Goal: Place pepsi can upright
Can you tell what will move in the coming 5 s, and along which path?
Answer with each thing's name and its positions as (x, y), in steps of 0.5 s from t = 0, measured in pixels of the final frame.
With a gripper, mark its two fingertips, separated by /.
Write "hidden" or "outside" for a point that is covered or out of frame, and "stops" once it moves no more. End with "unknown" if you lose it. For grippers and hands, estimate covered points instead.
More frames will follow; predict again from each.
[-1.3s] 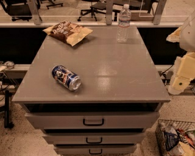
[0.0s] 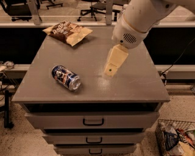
blue Pepsi can: (66, 78) (66, 78) (66, 78) (66, 78) (66, 78) (66, 78) (67, 77) (67, 76) (69, 70) (70, 60) (70, 52)
robot gripper with cream fingers: (106, 77)/(113, 38) (101, 77)/(109, 38) (82, 78)/(94, 40) (64, 82)/(82, 45) (51, 84)/(74, 50) (47, 86)/(74, 55) (52, 85)/(72, 61) (59, 82)/(69, 66) (59, 75)/(70, 61) (58, 64)/(70, 51) (58, 55)/(69, 41)

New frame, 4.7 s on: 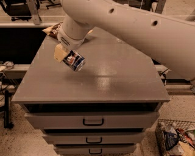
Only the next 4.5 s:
blue Pepsi can: (71, 57) (71, 51) (72, 48) (73, 49) (73, 53) (78, 56) (82, 59) (84, 61) (86, 62) (85, 62)
robot gripper with cream fingers: (58, 61)/(69, 47) (58, 52)/(69, 38) (59, 48)/(69, 34) (60, 48)/(70, 34) (61, 52)/(70, 38) (67, 55)/(76, 42) (72, 59)/(80, 45) (75, 61)/(84, 47) (77, 64)/(88, 50) (82, 72)/(102, 45)

